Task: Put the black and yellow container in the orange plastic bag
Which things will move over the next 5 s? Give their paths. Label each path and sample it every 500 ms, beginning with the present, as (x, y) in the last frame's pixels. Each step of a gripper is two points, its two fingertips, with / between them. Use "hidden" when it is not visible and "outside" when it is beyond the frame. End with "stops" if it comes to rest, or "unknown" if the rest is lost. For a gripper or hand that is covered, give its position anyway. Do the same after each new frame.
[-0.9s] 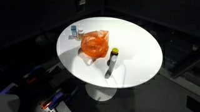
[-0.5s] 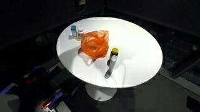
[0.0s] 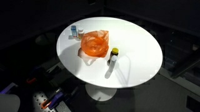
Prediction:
black and yellow container: (114, 56) (114, 56) (114, 56) (114, 56) (114, 56) (114, 56) (114, 56) (114, 55) (110, 50) (105, 44) (99, 37)
gripper: (91, 5)/outside (114, 15)/(100, 6) (128, 35)/(114, 27) (132, 39)/(119, 31) (127, 45)/(114, 37) (122, 51)/(110, 44) (122, 53)/(111, 47) (118, 53)/(113, 50) (116, 44)/(111, 41) (111, 33)/(106, 31) (103, 32)/(98, 30)

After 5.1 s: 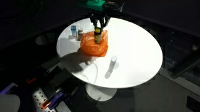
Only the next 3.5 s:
black and yellow container: (97, 36) (94, 39) (95, 40) stops
gripper: (101, 32)/(96, 30) (98, 36)/(93, 34) (98, 36)/(94, 35) (99, 37)/(94, 35) (103, 36)/(93, 32) (107, 34)/(96, 29) (98, 25)/(86, 19) (95, 20)/(82, 15)

